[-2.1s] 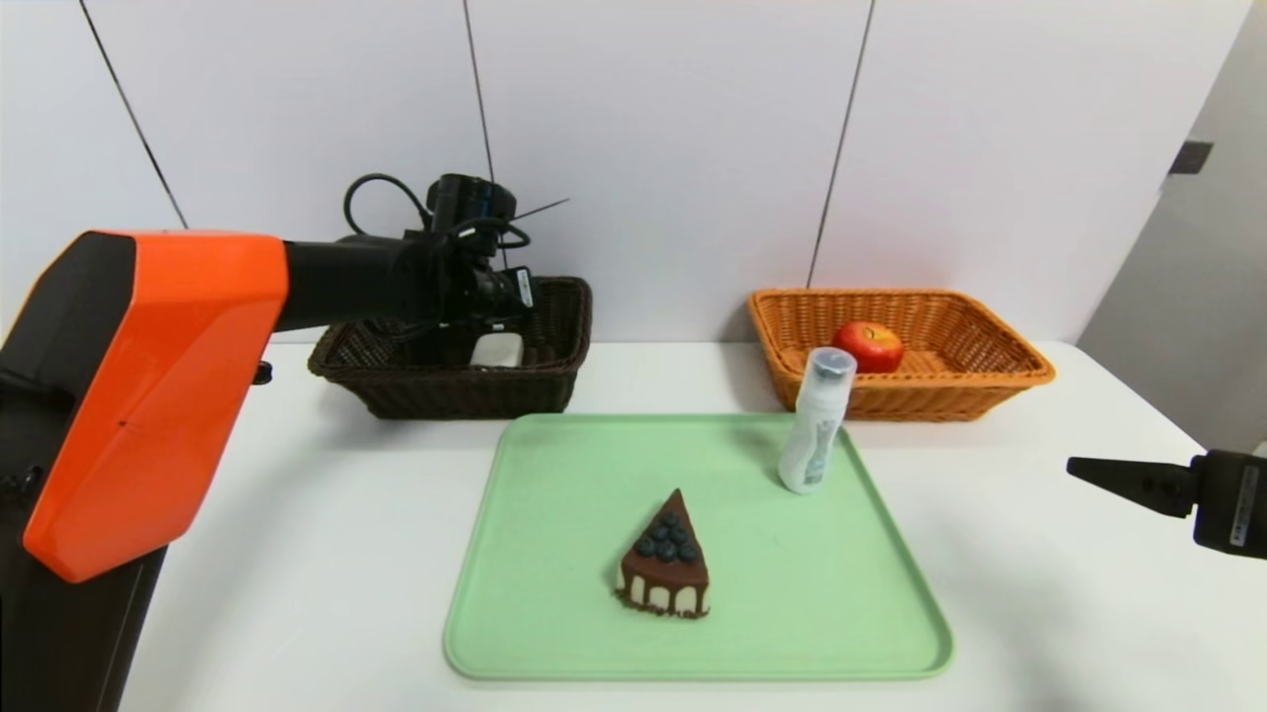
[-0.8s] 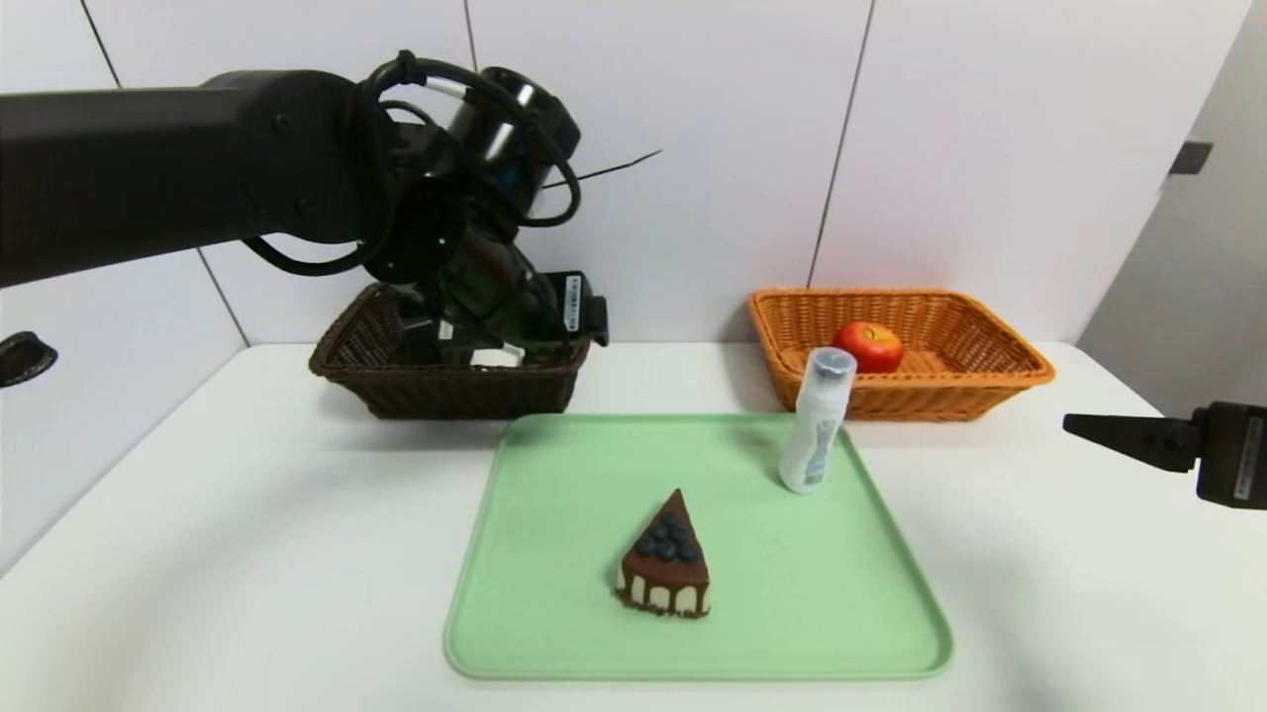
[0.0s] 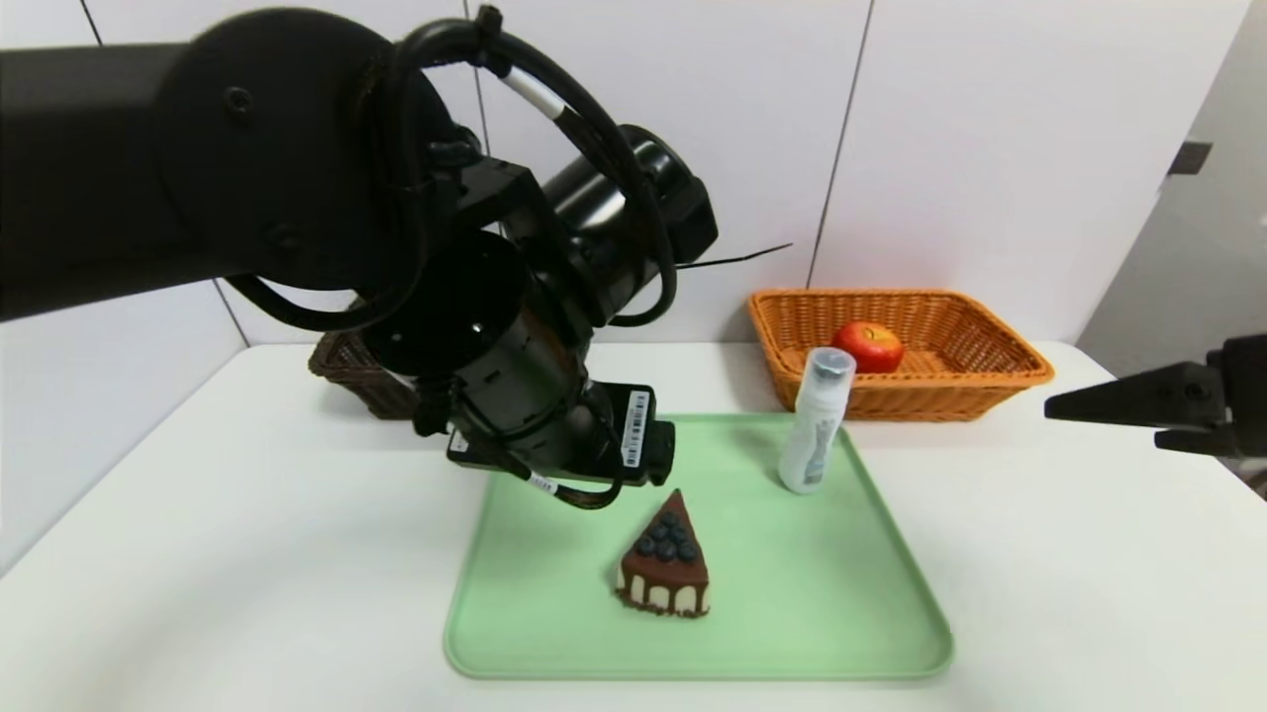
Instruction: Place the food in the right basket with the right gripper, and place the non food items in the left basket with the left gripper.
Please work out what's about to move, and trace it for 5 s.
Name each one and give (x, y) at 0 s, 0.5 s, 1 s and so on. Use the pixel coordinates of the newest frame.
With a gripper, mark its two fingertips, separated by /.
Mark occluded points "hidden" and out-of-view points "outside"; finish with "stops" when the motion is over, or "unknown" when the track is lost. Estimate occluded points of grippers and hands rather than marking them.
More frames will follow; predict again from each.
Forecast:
chocolate cake slice: (665, 560) (665, 560) (665, 560) (665, 560) (665, 560) (669, 559) (669, 548) (699, 502) (794, 402) (889, 302) (952, 262)
robot's left gripper: (530, 450)/(658, 462) (388, 456)/(525, 479) (168, 465)/(319, 469) (51, 488)/(217, 480) (17, 506)/(185, 498) (15, 509)/(183, 505) (5, 511)/(174, 506) (3, 528)/(171, 525) (11, 543)/(178, 541) (33, 525)/(197, 522) (59, 520)/(218, 516)
robot's right gripper: (1062, 426)/(1166, 447) (903, 408)/(1022, 444) (699, 483)/(836, 490) (616, 529)/(746, 523) (601, 547)/(720, 550) (619, 552)/(719, 555) (644, 554)/(696, 555) (627, 490)/(682, 497) (676, 238)/(725, 260) (875, 172)/(913, 199) (945, 250)/(980, 273)

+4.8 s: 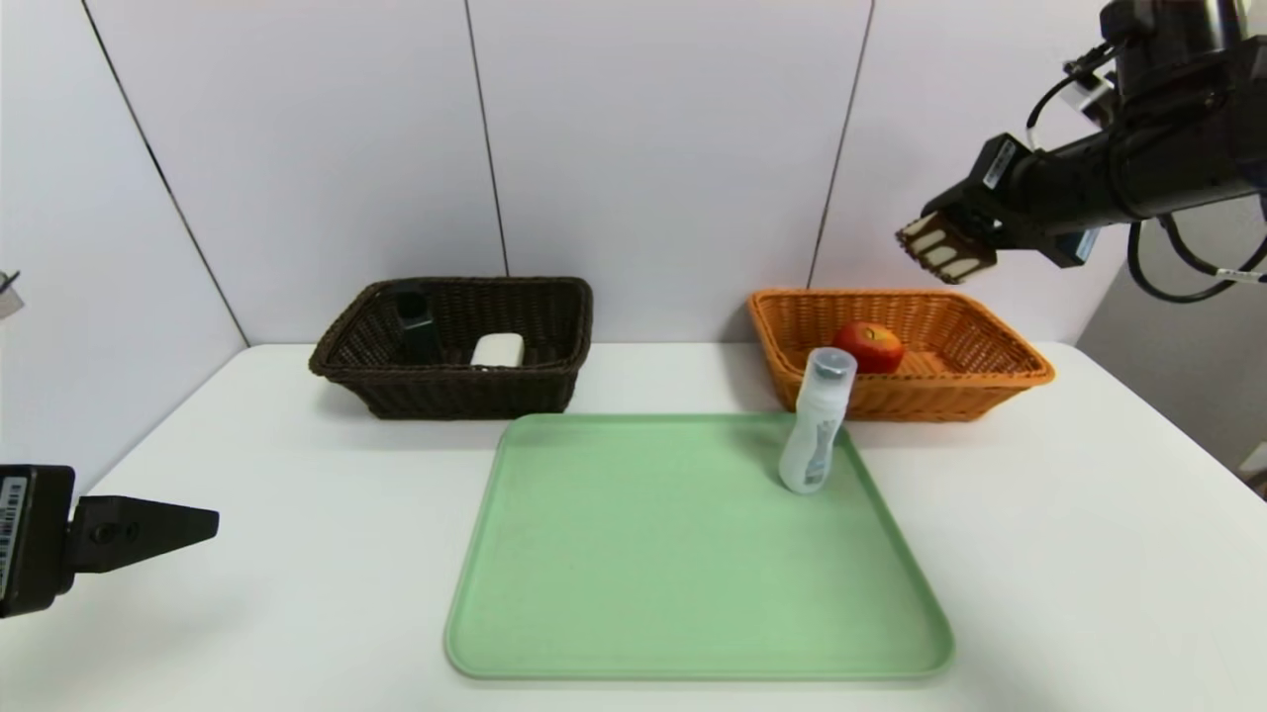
chocolate cake slice: (946, 241) (959, 293) (949, 330) (939, 359) stops
robot's left gripper: (50, 519)/(211, 515) (67, 521)/(225, 517) (86, 522)/(242, 519) (93, 522)/(248, 519) (105, 496)/(257, 493) (125, 481)/(271, 478) (129, 487)/(273, 484) (133, 500)/(276, 497) (133, 506)/(275, 504) (145, 508)/(285, 504) (150, 515)/(289, 513)
robot's right gripper: (934, 220)/(969, 245) (946, 276)/(980, 297) (937, 299)/(970, 319) (927, 303)/(980, 331) (927, 277)/(994, 313) (889, 191)/(968, 235) (889, 173)/(992, 200) (879, 219)/(986, 229) (888, 331)/(981, 332) (884, 429)/(969, 416) (852, 443)/(932, 422)

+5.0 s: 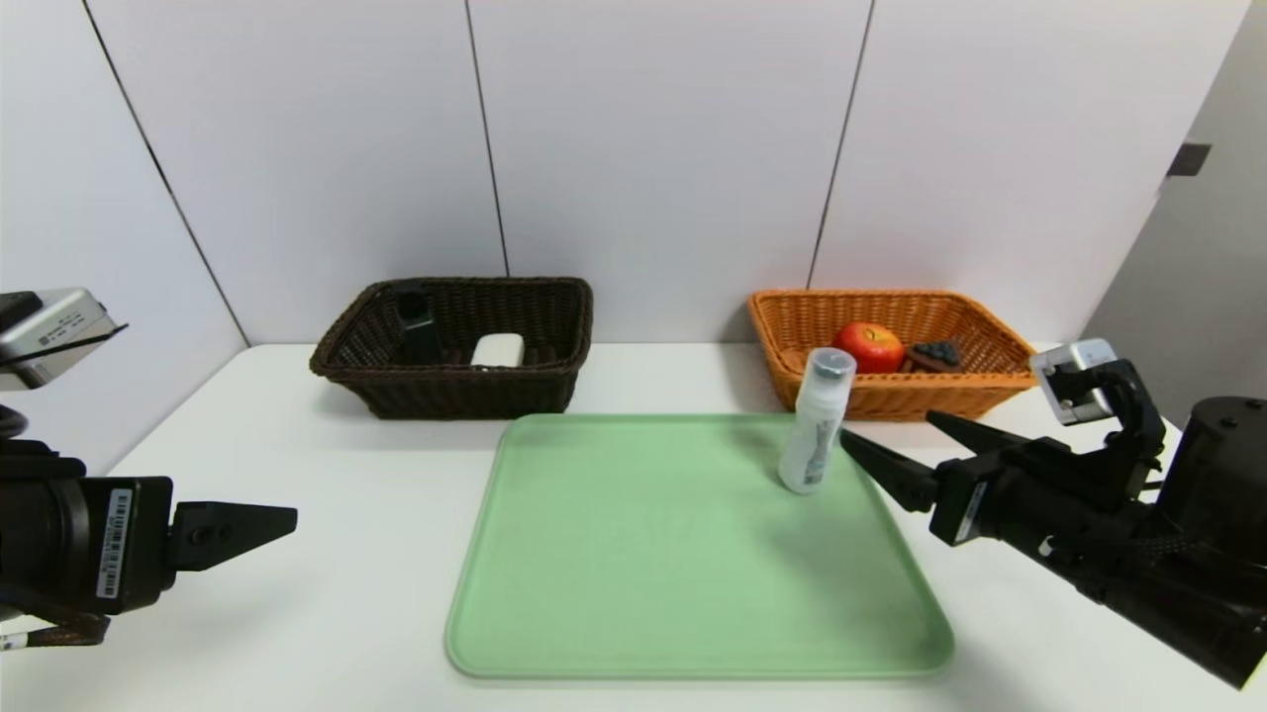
white plastic bottle: (816, 419) (816, 419) (816, 419) (816, 419) (816, 419) (801, 417) (761, 344) (682, 209) (581, 202) (563, 237) (546, 268)
robot's left gripper: (150, 515)/(289, 513) (151, 516)/(290, 515) (155, 519)/(294, 518) (165, 517)/(302, 515) (171, 511)/(307, 509) (167, 511)/(304, 509) (163, 511)/(300, 510) (161, 510)/(298, 512) (167, 510)/(304, 512) (175, 510)/(311, 513) (179, 513)/(315, 516)
robot's right gripper: (852, 443)/(932, 422) (816, 455)/(894, 427) (786, 451)/(861, 422) (762, 435)/(837, 409) (775, 425)/(820, 410) (783, 422)/(804, 415) (738, 350)/(761, 341) (652, 203)/(678, 199) (553, 200)/(578, 196) (529, 233)/(552, 229) (530, 268)/(552, 263)

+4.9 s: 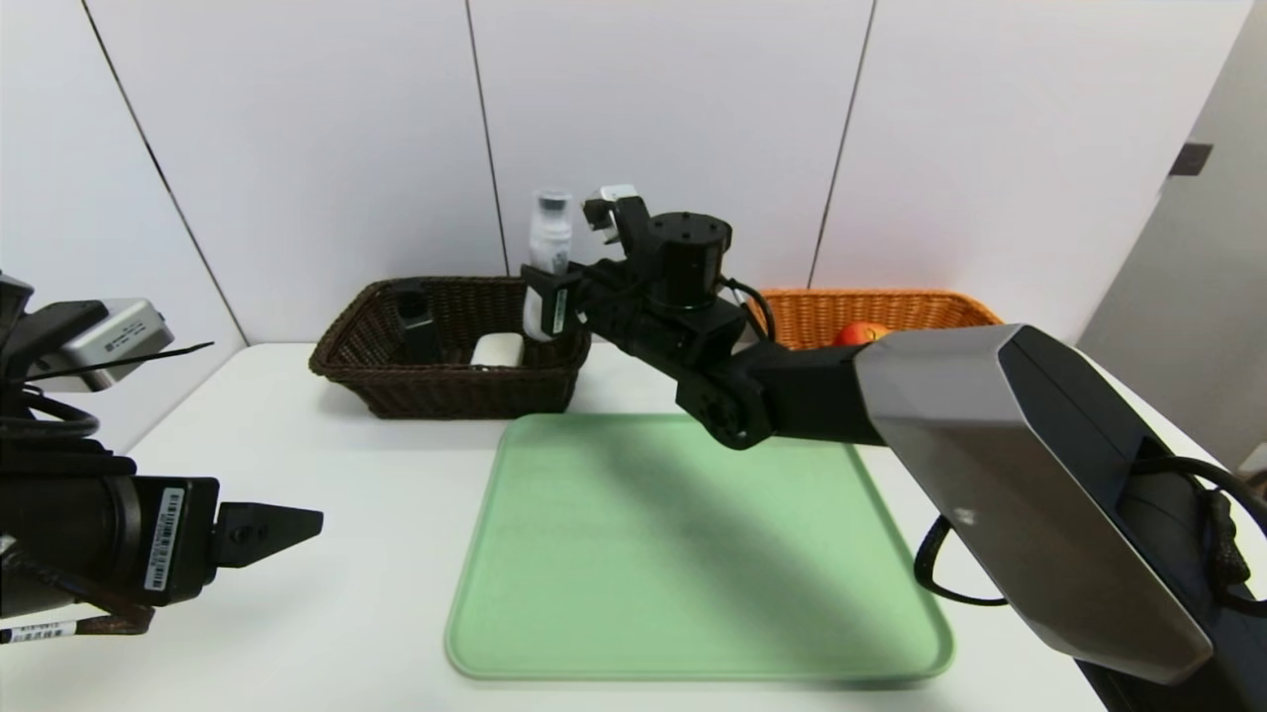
white plastic bottle: (546, 267) (542, 273) (532, 297) (511, 326) (517, 338) stops
robot's left gripper: (179, 512)/(315, 516) (177, 530)/(313, 533) (177, 528)/(312, 531) (181, 524)/(316, 527) (186, 499)/(319, 500) (153, 351)/(291, 332) (16, 317)/(174, 303) outside/(24, 281) outside outside outside
robot's right gripper: (530, 267)/(552, 262) (524, 273)/(546, 267) (520, 294)/(540, 287) (513, 298)/(560, 281) (509, 272)/(573, 253) (546, 172)/(627, 163) (759, 217)/(855, 204) (1090, 302)/(1222, 299) outside outside outside

